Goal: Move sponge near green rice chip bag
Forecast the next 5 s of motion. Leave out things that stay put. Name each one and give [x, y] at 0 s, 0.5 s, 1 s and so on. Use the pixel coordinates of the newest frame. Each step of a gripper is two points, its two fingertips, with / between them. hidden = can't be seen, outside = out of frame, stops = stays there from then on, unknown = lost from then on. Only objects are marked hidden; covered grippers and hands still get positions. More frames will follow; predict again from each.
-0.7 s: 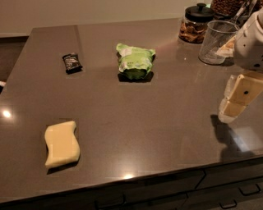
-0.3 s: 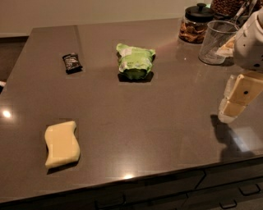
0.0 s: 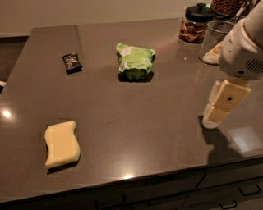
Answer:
yellow sponge: [62, 144] [62, 144] [62, 144] [62, 144] [62, 144] [62, 144] [62, 144] [60, 139] [75, 120] [99, 98] [128, 86]
robot gripper: [208, 125]/[204, 58] [165, 141]/[165, 74] [130, 157]/[132, 90] [104, 170]/[108, 103] [87, 177]/[97, 110] [74, 176]/[87, 113] [63, 174]/[78, 118] [63, 155]/[73, 126] [76, 135]/[86, 110] [99, 111]/[109, 91] [128, 97]/[137, 80]

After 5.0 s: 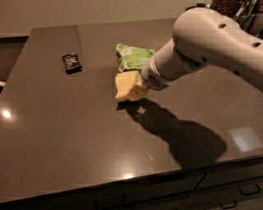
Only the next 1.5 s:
yellow sponge: [128, 86] [144, 82] [148, 84] [147, 87]
robot gripper: [128, 97]/[137, 80] [144, 93]/[153, 76] [146, 95]/[158, 72] [143, 99]/[158, 70]

